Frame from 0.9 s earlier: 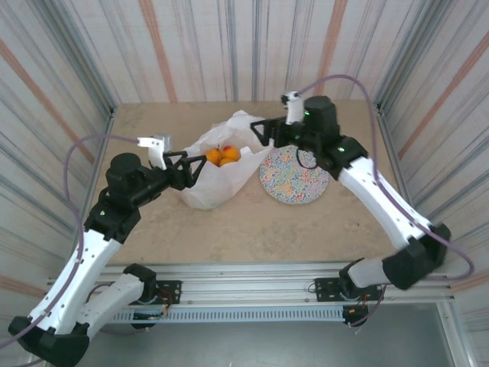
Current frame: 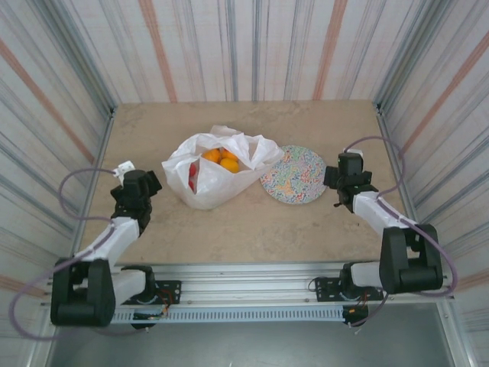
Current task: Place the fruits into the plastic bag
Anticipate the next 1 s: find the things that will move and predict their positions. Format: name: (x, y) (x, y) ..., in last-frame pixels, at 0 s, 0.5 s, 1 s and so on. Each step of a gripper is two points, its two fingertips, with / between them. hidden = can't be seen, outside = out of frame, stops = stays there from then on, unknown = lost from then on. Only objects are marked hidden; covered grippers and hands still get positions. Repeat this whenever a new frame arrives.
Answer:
robot's left gripper: (122, 186)/(148, 173) (136, 167)/(163, 162) (146, 179)/(172, 178)

